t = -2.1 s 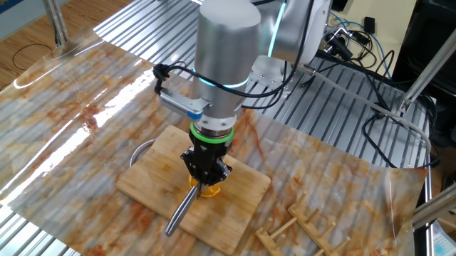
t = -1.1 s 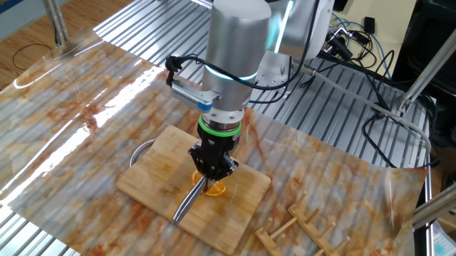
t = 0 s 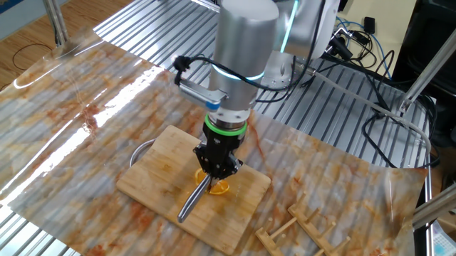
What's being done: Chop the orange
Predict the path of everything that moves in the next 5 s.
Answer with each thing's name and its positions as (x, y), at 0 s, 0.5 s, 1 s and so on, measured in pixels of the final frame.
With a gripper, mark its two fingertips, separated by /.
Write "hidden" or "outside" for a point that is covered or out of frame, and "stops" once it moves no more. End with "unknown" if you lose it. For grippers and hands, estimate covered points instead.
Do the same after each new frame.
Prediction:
steel knife: (211, 176) (212, 173) (211, 173) (207, 175) (201, 176) (198, 177) stops
gripper: (215, 182)/(214, 181) (215, 178)/(214, 178) (214, 179)/(214, 179) (214, 174)/(214, 174) (206, 178)/(206, 178) (202, 178)/(202, 178) stops

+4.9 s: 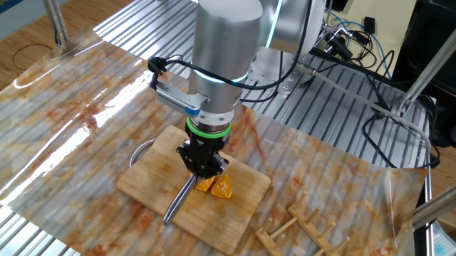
steel knife: (197, 176) (197, 176) (198, 174) (198, 177) (200, 171) (202, 171) (205, 172) stops

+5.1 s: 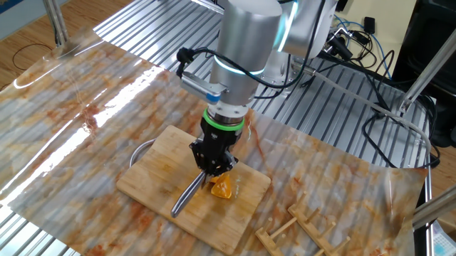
steel knife: (206, 171) (208, 169) (207, 171) (208, 170) (212, 171) (215, 175) (204, 170) (206, 163) (203, 156) (207, 176) (202, 173)
gripper: (209, 179)/(209, 179) (210, 175)/(210, 174) (209, 179)/(209, 178) (211, 177)/(211, 177) (214, 181)/(214, 181) (217, 182)/(216, 182) (204, 178)/(203, 178) (206, 165)/(206, 164) (207, 162)/(207, 162) (213, 183)/(213, 183) (207, 180)/(207, 180)

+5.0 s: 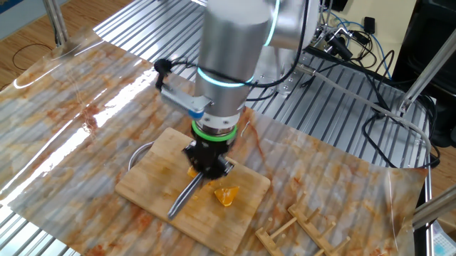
steel knife: (202, 173) (204, 167) (203, 169) (205, 170) (209, 172) (218, 178) (221, 183) (222, 186) (222, 188) stops
gripper: (207, 180)/(207, 180) (207, 177)/(207, 177) (207, 175)/(207, 175) (208, 176)/(207, 176) (211, 179)/(211, 179) (221, 185)/(221, 184) (225, 190)/(225, 190) (225, 193)/(225, 193) (225, 196)/(225, 195) (225, 195)/(225, 195) (226, 199)/(225, 199)

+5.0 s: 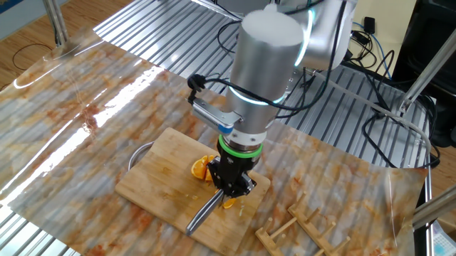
steel knife: (223, 191) (222, 192) (222, 190) (222, 193) (221, 193) (221, 190) (221, 185) (215, 180) (210, 176) (205, 171) (211, 173)
gripper: (226, 197)/(226, 197) (226, 199)/(226, 199) (227, 196)/(226, 196) (225, 199)/(224, 199) (224, 201)/(224, 201) (225, 198)/(225, 198) (226, 191)/(226, 191) (220, 184)/(220, 184) (217, 181)/(217, 181) (209, 177)/(209, 177) (210, 176)/(210, 176)

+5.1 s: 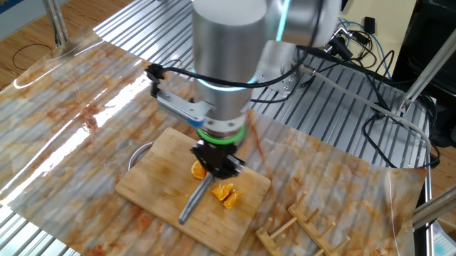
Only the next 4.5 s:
steel knife: (212, 174) (245, 179) (275, 186) (289, 198) (286, 210) (282, 219) stops
gripper: (217, 178)/(217, 178) (248, 186)/(247, 186) (279, 190)/(278, 190) (292, 202)/(292, 202) (287, 215)/(287, 215) (283, 225)/(283, 225) (282, 229)/(281, 228) (282, 227)/(281, 227) stops

